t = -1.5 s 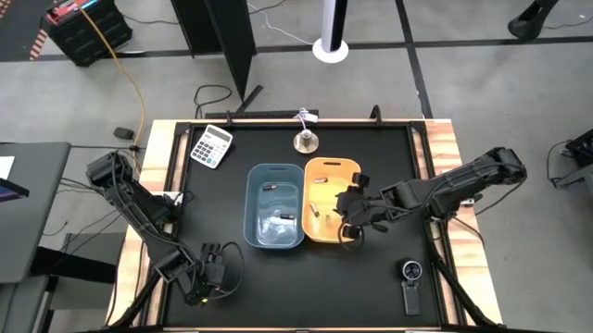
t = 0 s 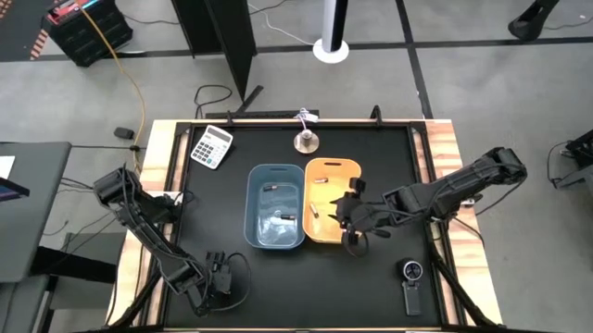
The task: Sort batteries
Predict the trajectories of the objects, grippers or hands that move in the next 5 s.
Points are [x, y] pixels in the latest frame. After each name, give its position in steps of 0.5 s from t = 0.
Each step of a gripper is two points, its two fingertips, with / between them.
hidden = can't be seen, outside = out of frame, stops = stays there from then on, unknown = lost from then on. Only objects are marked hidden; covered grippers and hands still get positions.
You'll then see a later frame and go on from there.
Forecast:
black battery: hidden hidden hidden hidden hidden hidden [267, 200] [275, 198] [280, 196] [288, 193] [290, 192]
left gripper: [218, 290]/[212, 295] [216, 289]/[213, 293] [214, 281]/[210, 285] [216, 256]/[214, 260] [255, 213]/[253, 217] [271, 199]/[270, 204] [269, 189]/[266, 203] [243, 194]/[242, 196] [245, 199]/[244, 201] [238, 195]/[238, 198] [233, 193]/[233, 196]
right gripper: [330, 202]/[328, 216] [327, 209]/[326, 223] [327, 211]/[326, 225] [327, 212]/[326, 226] [327, 218]/[327, 233] [326, 220]/[325, 235] [321, 222]/[322, 236] [326, 216]/[326, 219] [349, 196]/[349, 198] [364, 196]/[364, 198] [371, 194]/[371, 196]

